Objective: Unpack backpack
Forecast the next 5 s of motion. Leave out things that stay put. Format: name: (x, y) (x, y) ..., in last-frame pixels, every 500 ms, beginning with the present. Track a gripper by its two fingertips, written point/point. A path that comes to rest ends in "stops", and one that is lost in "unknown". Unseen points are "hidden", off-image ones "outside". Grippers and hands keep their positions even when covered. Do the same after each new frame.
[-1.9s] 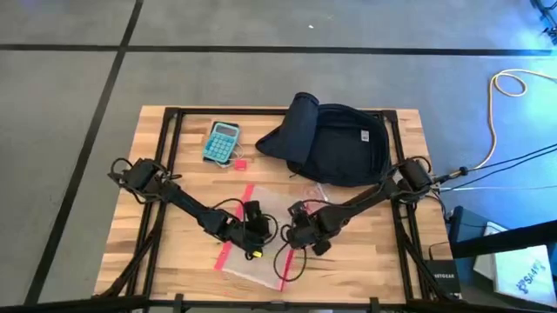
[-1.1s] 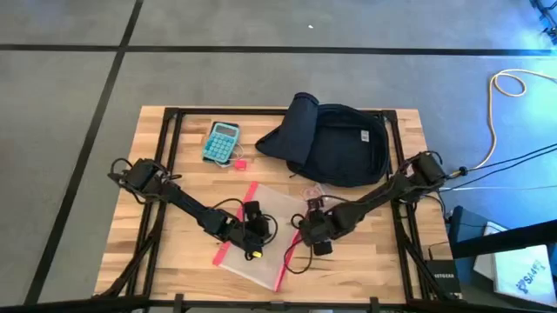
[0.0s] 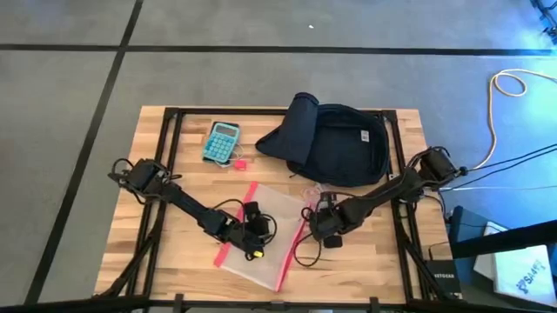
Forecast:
black pen: hidden (326, 219) (311, 223) (296, 228) (296, 225) (297, 222) (299, 220) (301, 220) (300, 216) (301, 211) (300, 212)
left gripper: (266, 234)/(266, 238) (272, 223)/(271, 229) (281, 216)/(279, 230) (290, 210)/(288, 231) (290, 217)/(289, 226) (291, 219)/(290, 223) (291, 218)/(291, 222) (292, 220)/(291, 223) (292, 217)/(292, 219) (295, 211)/(294, 215) (293, 212)/(293, 215)
right gripper: (307, 220)/(308, 223) (313, 217)/(314, 220) (302, 222)/(302, 225) (290, 227)/(291, 230) (292, 224)/(293, 227) (293, 221)/(294, 226) (294, 218)/(294, 226) (317, 205)/(309, 219) (323, 211)/(317, 226) (300, 215)/(295, 231) (293, 212)/(290, 227)

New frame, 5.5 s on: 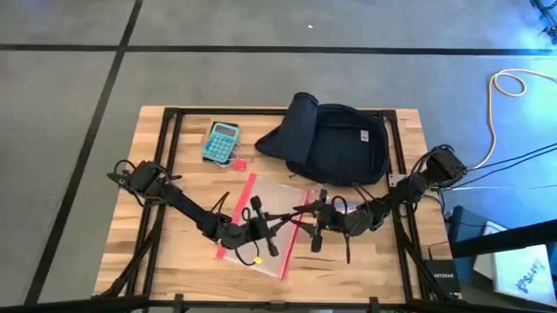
black pen: (298, 213) (299, 214) (299, 214) (298, 214) (293, 216) (281, 213) (277, 209) (276, 211) (266, 217) (251, 232) (256, 240)
left gripper: (292, 214)/(291, 217) (291, 215)/(290, 218) (287, 213)/(288, 217) (275, 212)/(276, 220) (250, 219)/(248, 231) (245, 224)/(243, 235) (246, 230)/(244, 237) (246, 232)/(245, 237) (246, 230)/(244, 236) (241, 217)/(239, 233) (230, 214)/(228, 232)
right gripper: (292, 208)/(291, 221) (291, 212)/(291, 219) (290, 214)/(290, 217) (288, 214)/(288, 216) (281, 216)/(281, 218) (268, 213)/(268, 215) (264, 208)/(265, 211) (264, 210)/(265, 213) (261, 213)/(262, 216) (255, 215)/(257, 218) (250, 220)/(256, 229)

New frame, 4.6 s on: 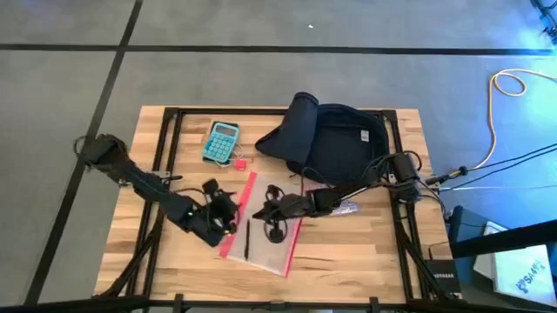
mesh pouch with pink edges: (267, 223) (267, 223) (267, 223) (267, 222) (266, 222) (267, 221) (267, 221) (268, 221) (264, 221) (247, 230) (230, 238)
black pen: (247, 239) (258, 241) (263, 242) hidden hidden hidden (189, 189) stops
left gripper: (238, 207)/(235, 230) (228, 216)/(226, 232) (230, 241)/(227, 255) (231, 240)/(228, 254) (231, 239)/(229, 253) (231, 237)/(229, 251) (232, 234)/(231, 248) (240, 230)/(241, 243) (241, 228)/(240, 234) (225, 236)/(225, 240) (209, 242)/(208, 248)
right gripper: (252, 215)/(254, 218) (250, 222)/(256, 231) (252, 233)/(260, 241) (248, 228)/(255, 236) (244, 219)/(250, 228) (240, 192)/(246, 201) (245, 176)/(251, 186) (284, 206)/(286, 218) (299, 197)/(303, 215) (311, 193)/(314, 212) (319, 192)/(321, 210)

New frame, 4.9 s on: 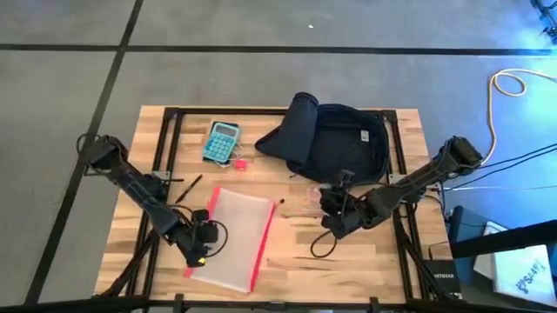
navy backpack: (328, 143) (328, 143) (328, 143) (323, 143) (315, 146) (308, 150) stops
clear pink tape dispenser: (317, 194) (317, 194) (317, 194) (315, 194) (311, 200) (305, 209) stops
left gripper: (210, 243)/(209, 248) (208, 237)/(206, 250) (239, 227)/(238, 239) (245, 226)/(245, 238) (245, 226)/(245, 238) (245, 225)/(245, 238) (245, 222)/(245, 235) stops
right gripper: (319, 190)/(322, 210) (316, 197)/(319, 214) (308, 179)/(310, 192) (288, 165)/(291, 173) (281, 163)/(284, 170) (278, 163)/(281, 170) (297, 186)/(299, 199) (299, 201)/(301, 215) (296, 201)/(299, 214) stops

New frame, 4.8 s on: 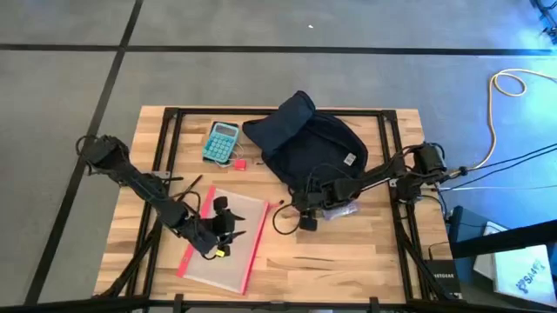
left gripper: (245, 218)/(246, 231) (245, 220)/(246, 232) (246, 222)/(247, 234) (248, 224)/(249, 237) (250, 227)/(250, 240) (257, 232)/(257, 247) (262, 239)/(261, 254) (260, 249)/(257, 263) (257, 249)/(253, 263) (255, 251)/(252, 261) (252, 252)/(251, 258)

